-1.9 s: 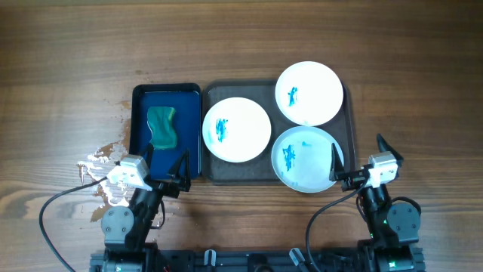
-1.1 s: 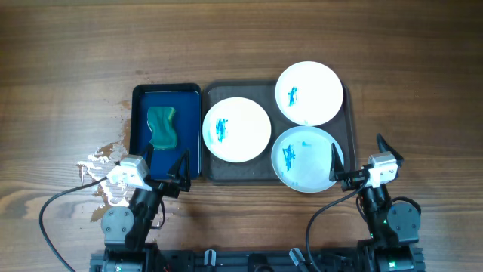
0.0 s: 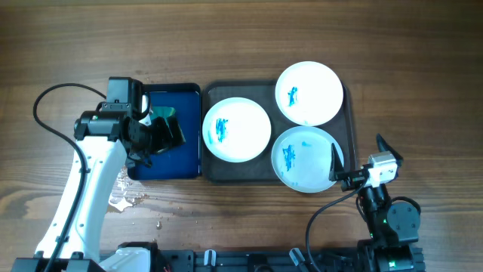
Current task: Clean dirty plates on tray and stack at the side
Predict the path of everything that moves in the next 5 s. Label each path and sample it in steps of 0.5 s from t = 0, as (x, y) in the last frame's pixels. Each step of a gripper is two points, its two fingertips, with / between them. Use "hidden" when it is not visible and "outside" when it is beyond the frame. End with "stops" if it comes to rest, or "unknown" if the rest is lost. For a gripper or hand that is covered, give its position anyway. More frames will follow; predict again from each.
white plate: (236, 129) (236, 129) (236, 129) (239, 129) (245, 128) (248, 127) (246, 127) (240, 127) stops
robot's left gripper: (148, 153)/(182, 138) (148, 150)/(182, 135) (148, 148)/(182, 133) (148, 144)/(182, 129) (148, 144)/(182, 129) (148, 144)/(182, 129) (148, 143)/(182, 128) (148, 143)/(182, 128) (144, 121)/(172, 114) (152, 132)/(167, 128) (169, 127)/(169, 127)
robot's right gripper: (333, 144)/(375, 135) (315, 157)/(353, 134) (289, 121)/(313, 109) (250, 128)/(274, 120) (242, 127)/(271, 124) (245, 114)/(272, 113) (260, 126)/(286, 125) (268, 125)/(268, 125) (268, 127)/(268, 127) (269, 130)/(270, 130) (270, 131)/(270, 131)

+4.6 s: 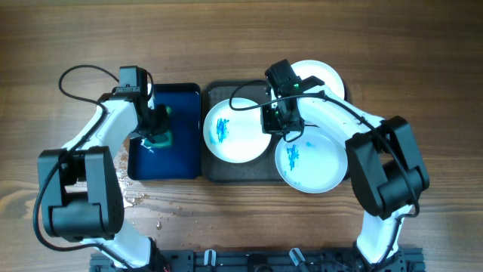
green sponge: (158, 127) (165, 122) (183, 114) (226, 131) (233, 134) (237, 130) (248, 133) (244, 134) (221, 123) (248, 122) (227, 126)
robot's left gripper: (156, 129)/(163, 127) (166, 124)/(166, 124) (184, 116)/(184, 116) (248, 138)/(248, 138) (218, 137)/(218, 137) (254, 134)/(254, 134) (217, 123)/(218, 123) (254, 142)/(254, 142) (221, 125)/(221, 125) (249, 123)/(249, 123) (216, 129)/(216, 129)

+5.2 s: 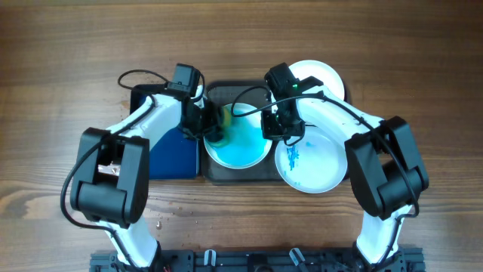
green sponge: (219, 128) (249, 131) (226, 129) (194, 128) (172, 130) (165, 137) (165, 137) (165, 137) (165, 137) (165, 137) hidden
white plate: (238, 135) (241, 137) (240, 136) (240, 136) (240, 136) (240, 136) (239, 131) (240, 147) (210, 125) (181, 106) (157, 105)
robot's left gripper: (219, 131)/(219, 131) (250, 134)/(250, 134) (226, 131)/(226, 131) (214, 128)/(214, 128) (163, 134)/(164, 133) (148, 134)/(181, 117) (140, 130)/(175, 113) (115, 126)/(147, 103) (95, 130)/(123, 101) (72, 145)/(93, 110) (73, 146)/(94, 111)
robot's right gripper: (271, 138)/(271, 138) (273, 138)/(273, 138) (273, 138)/(273, 138) (273, 138)/(273, 138) (273, 138)/(273, 138) (272, 137)/(272, 137) (274, 128)/(274, 128) (275, 141)/(275, 141) (235, 100)/(236, 99) (214, 88)/(215, 88) (170, 83)/(170, 83)

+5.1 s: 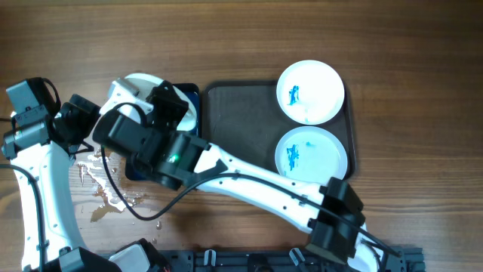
white plate: (153, 105) (164, 110) (194, 110) (283, 111) (371, 111) (416, 114) (419, 117) stops
white plate: (310, 92) (310, 92) (310, 92) (310, 92) (310, 92) (310, 92) (310, 92) (294, 98) (268, 109) (250, 116) (251, 116)
robot's left gripper: (73, 146)/(94, 111) (73, 146)/(94, 111) (73, 146)/(94, 111) (80, 144)/(101, 110) (127, 134)/(154, 108) (127, 134)/(154, 108) (127, 138)/(155, 113) (127, 138)/(156, 114) (128, 139)/(156, 115) (142, 154)/(165, 139) (163, 141)/(176, 134)
robot's right gripper: (166, 83)/(166, 83) (161, 90)/(161, 90) (163, 88)/(163, 88) (237, 73)/(238, 73) (430, 94)/(430, 94) (431, 127)/(443, 148) (338, 88)/(359, 94) (330, 96)/(342, 101) (317, 104)/(317, 104) (282, 116)/(282, 116) (283, 119)/(283, 119)

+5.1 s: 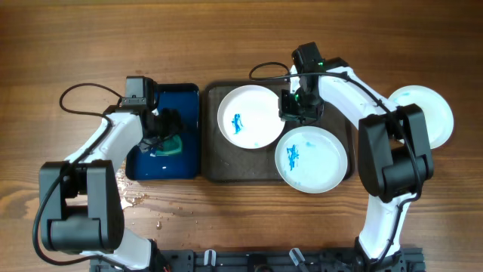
green sponge: (168, 135) (170, 134) hidden (131, 89) (159, 115) (202, 125) (234, 123) (241, 127) (242, 133) (256, 135) (240, 130)
white plate: (251, 116) (251, 117) (252, 119) (252, 119) (252, 119) (252, 119) (252, 121) (248, 124) (245, 128) (249, 131) (249, 131)
robot's left gripper: (157, 139)/(182, 126) (168, 131)/(171, 129) (142, 118)/(142, 118) (138, 95)/(138, 95) (177, 125)/(177, 125) (190, 120)/(190, 120) (249, 118)/(249, 118) (235, 127)/(235, 127) (223, 127)/(223, 127) (271, 128)/(271, 128) (223, 126)/(223, 126)
robot's right gripper: (283, 119)/(283, 119) (283, 119)/(283, 119) (284, 121)/(284, 121) (284, 121)/(284, 122) (284, 122)/(284, 122) (284, 122)/(284, 122) (284, 124)/(285, 124) (277, 128)/(278, 128) stops

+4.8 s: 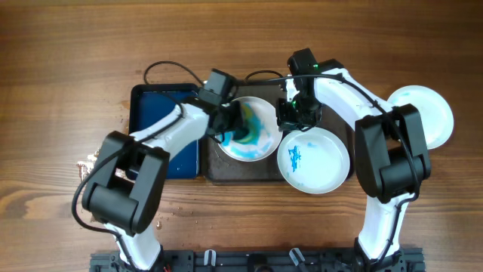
green sponge: (244, 125) (240, 136) (256, 137) (239, 125) (201, 134) (185, 137) (169, 141) stops
white plate: (249, 129) (248, 134) (249, 133) (248, 132) (248, 131) (247, 130) (246, 128) (262, 123) (254, 136) (217, 138) (190, 107)
robot's left gripper: (239, 122)/(239, 122) (250, 143)/(250, 143) (249, 129)/(249, 129) (230, 126)/(230, 126) (175, 126)/(175, 126) (155, 143)/(180, 132) (128, 134)/(162, 116) (129, 132)/(166, 113) (132, 123)/(167, 103) (70, 137)/(90, 102) (73, 142)/(90, 107)
robot's right gripper: (281, 130)/(281, 130) (281, 131)/(281, 131) (281, 131)/(281, 131) (280, 132)/(281, 132) (280, 131)/(281, 131) (280, 131)/(281, 131) (279, 126)/(279, 126) (295, 109)/(296, 109) (290, 130)/(290, 130) (250, 126)/(250, 126) (214, 88)/(214, 87)

